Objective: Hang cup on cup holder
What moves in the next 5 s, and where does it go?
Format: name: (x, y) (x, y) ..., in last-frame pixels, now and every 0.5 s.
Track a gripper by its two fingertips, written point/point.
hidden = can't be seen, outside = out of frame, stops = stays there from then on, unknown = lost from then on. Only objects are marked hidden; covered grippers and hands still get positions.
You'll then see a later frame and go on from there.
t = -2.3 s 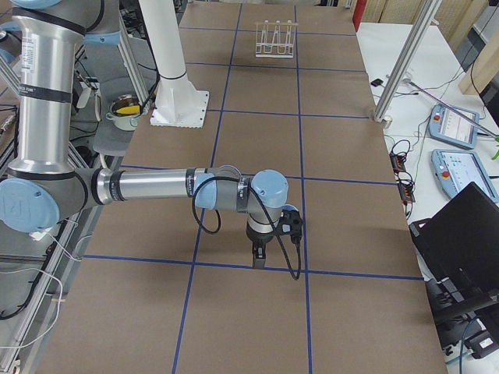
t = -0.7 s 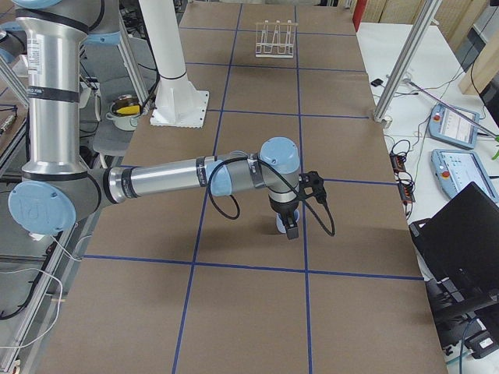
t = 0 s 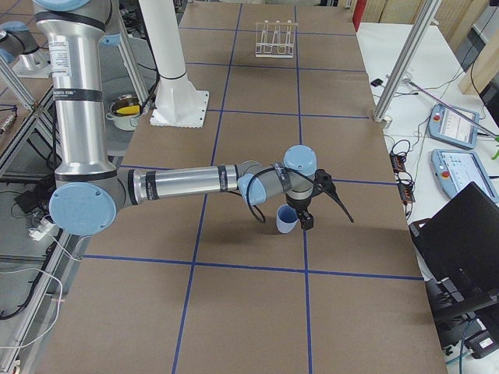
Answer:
light blue cup: (287, 219) (286, 219) (286, 220) (289, 211) (295, 198) hidden hidden hidden hidden hidden hidden
robot's left gripper: outside outside outside outside outside outside outside outside (282, 11)/(282, 1) (273, 15)/(274, 2) (264, 15)/outside
robot's right gripper: (291, 205)/(303, 226) (294, 207)/(306, 227) (289, 214)/(300, 232) (293, 221)/(294, 223) (302, 204)/(302, 205) (302, 164)/(302, 165) (295, 129)/(296, 131) (288, 106)/(289, 107) (281, 92)/(281, 93) (273, 76)/(273, 77) (258, 58)/(258, 59)

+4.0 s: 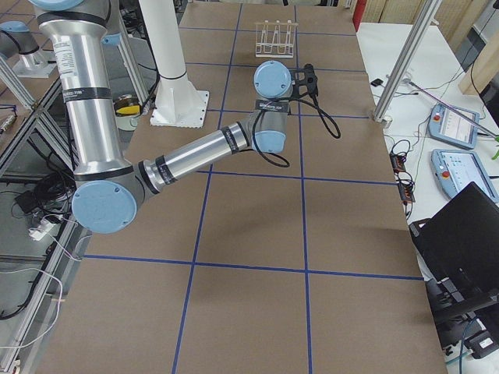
light blue cup: hidden hidden hidden (245, 32) (238, 30) (233, 28) (234, 27) (236, 27) stops
robot's left gripper: (282, 11)/(282, 1) (273, 15)/(274, 2) (264, 15)/outside (257, 17)/outside (251, 19)/(255, 1) (245, 23)/(249, 6) (242, 26)/(246, 9) (241, 26)/(244, 9) stops
robot's right gripper: (281, 92)/(281, 93) (273, 76)/(273, 77) (258, 58)/(258, 59) (247, 46)/(247, 47) (238, 41)/(238, 42) (236, 41)/(236, 42) (236, 40)/(237, 41) (239, 39)/(239, 40) (241, 38)/(241, 39) stops

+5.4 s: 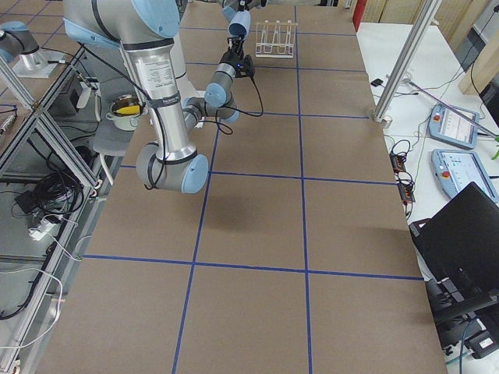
light blue cup: (239, 24) (239, 25) (240, 25) (242, 25) (253, 23) (269, 19) (284, 15) (290, 12) (294, 11) (296, 12) (293, 15)
robot's left gripper: (239, 25)/(240, 12) (239, 24)/(240, 11) (239, 24)/(240, 12) (242, 24)/(244, 12) (254, 22)/(254, 10) (269, 19)/(268, 9) (282, 11)/(281, 5) (289, 9)/(287, 7) (292, 7)/(290, 8) (295, 6)/(293, 10) (291, 8)/(289, 13)
robot's right gripper: (242, 36)/(243, 38) (238, 32)/(243, 48) (238, 46)/(244, 65) (259, 73)/(263, 94) (288, 100)/(289, 123) (303, 136)/(306, 158) (298, 179)/(306, 199) (288, 203)/(298, 226) (277, 216)/(287, 240) stops

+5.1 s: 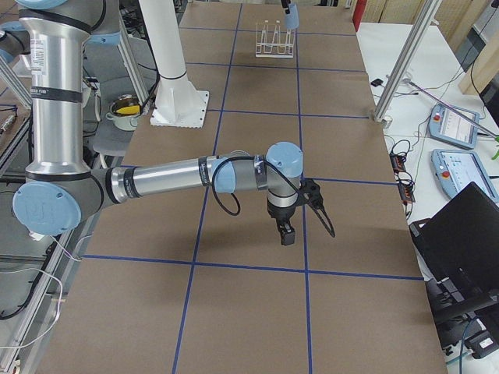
light blue cup: (292, 16) (289, 22) (288, 27) (289, 30) (289, 35) (289, 41) stops
robot's left gripper: (290, 9)/(288, 15) (287, 17)/(285, 23) (287, 18)/(285, 25) (289, 22)/(287, 29) (289, 29)/(287, 36) (288, 30)/(286, 38) (292, 18)/(289, 27) outside/(291, 1) outside outside outside
robot's right gripper: (275, 218)/(285, 242) (274, 218)/(284, 243) (275, 218)/(284, 243) (275, 218)/(284, 242) (275, 218)/(284, 243) (275, 219)/(284, 243) (273, 223)/(282, 248) (270, 231)/(279, 256) (279, 224)/(286, 249) (282, 217)/(289, 242) (281, 218)/(288, 243)

